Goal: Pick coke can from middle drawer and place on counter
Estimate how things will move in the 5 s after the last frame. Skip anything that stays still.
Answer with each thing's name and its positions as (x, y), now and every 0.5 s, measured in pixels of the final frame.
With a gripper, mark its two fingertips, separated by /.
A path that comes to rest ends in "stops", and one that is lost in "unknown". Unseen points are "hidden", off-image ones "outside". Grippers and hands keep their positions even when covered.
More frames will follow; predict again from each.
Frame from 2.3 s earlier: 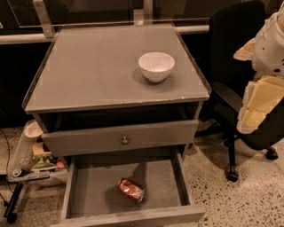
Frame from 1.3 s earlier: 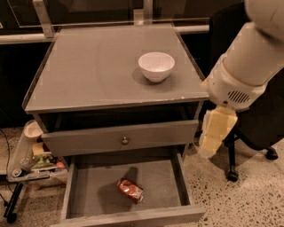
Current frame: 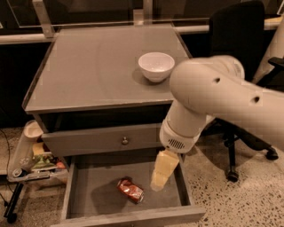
robot gripper with yellow fingers: (156, 188)/(166, 129) (151, 192)/(162, 135) (147, 195)/(159, 142) (140, 199)/(154, 151) (137, 201)/(150, 155) (134, 204)/(149, 163) (131, 205)/(148, 168) (129, 204)/(145, 171) (126, 203)/(143, 174) (126, 203)/(142, 174) (123, 204)/(139, 176)

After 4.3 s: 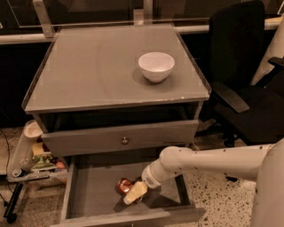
red coke can: (131, 190) (131, 190) (131, 190) (131, 190) (131, 190) (131, 190) (131, 190) (130, 190) (128, 188) (124, 185) (119, 183)
robot gripper with yellow fingers: (126, 203)/(143, 174) (124, 204)/(140, 176) (122, 205)/(138, 177) (120, 205)/(137, 178) (118, 205)/(135, 180) (119, 205)/(135, 181) (122, 200)/(134, 183) (124, 197)/(132, 185) (122, 195)/(130, 183) (118, 192)/(127, 180) (114, 190)/(122, 177)

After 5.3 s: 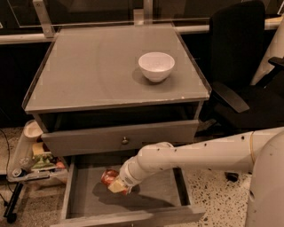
red coke can: (116, 182) (113, 177) (107, 171) (104, 167) (97, 158) (88, 147) (84, 128) (84, 106) (83, 91) (81, 76) (80, 74)
robot gripper with yellow fingers: (111, 189)/(119, 176) (107, 185)/(115, 171) (101, 180)/(109, 165) (98, 176)/(107, 160) (91, 167)/(100, 151) (82, 157)/(90, 139) (77, 138)/(87, 120) (76, 117)/(86, 98) (76, 101)/(85, 83) (75, 85)/(83, 69) (74, 82)/(82, 66)

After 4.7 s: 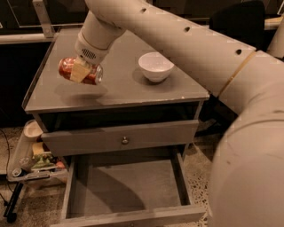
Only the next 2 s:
red coke can: (81, 71) (79, 75) (78, 78) stops
robot gripper with yellow fingers: (75, 80)/(83, 64) (74, 84)/(82, 68) (72, 86)/(81, 70) (71, 87)/(80, 71) (71, 88)/(80, 71)

